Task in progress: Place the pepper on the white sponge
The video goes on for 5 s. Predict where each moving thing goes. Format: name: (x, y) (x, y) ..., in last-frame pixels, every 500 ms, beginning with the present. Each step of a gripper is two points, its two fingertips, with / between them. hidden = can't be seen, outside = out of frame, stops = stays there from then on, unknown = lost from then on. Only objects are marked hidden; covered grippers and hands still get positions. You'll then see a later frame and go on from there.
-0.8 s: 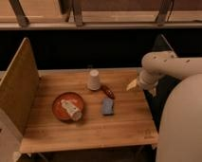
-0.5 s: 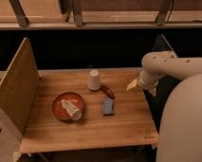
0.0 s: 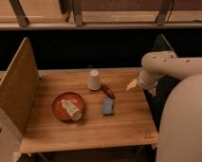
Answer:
robot's right gripper: (149, 95)/(127, 92) (149, 95)/(127, 92) (149, 96)/(127, 92) (149, 95)/(127, 92) (139, 79)/(118, 82) (126, 75)/(107, 83) (122, 77)/(104, 85) (112, 82)/(96, 89) (112, 90)/(95, 94) (112, 92)/(95, 96) (117, 90)/(101, 95)

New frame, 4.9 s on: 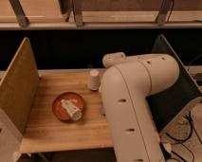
dark red pepper: hidden hidden hidden hidden hidden (110, 101) (109, 103) (109, 103) (113, 107) (117, 112) (115, 111)
robot's right gripper: (116, 90)/(100, 95) (115, 91)/(99, 96) (108, 95)/(100, 97) (108, 95)/(107, 96) (111, 94)/(110, 94) (107, 103)/(106, 104) (108, 105)/(103, 106) (113, 104)/(98, 106) stops

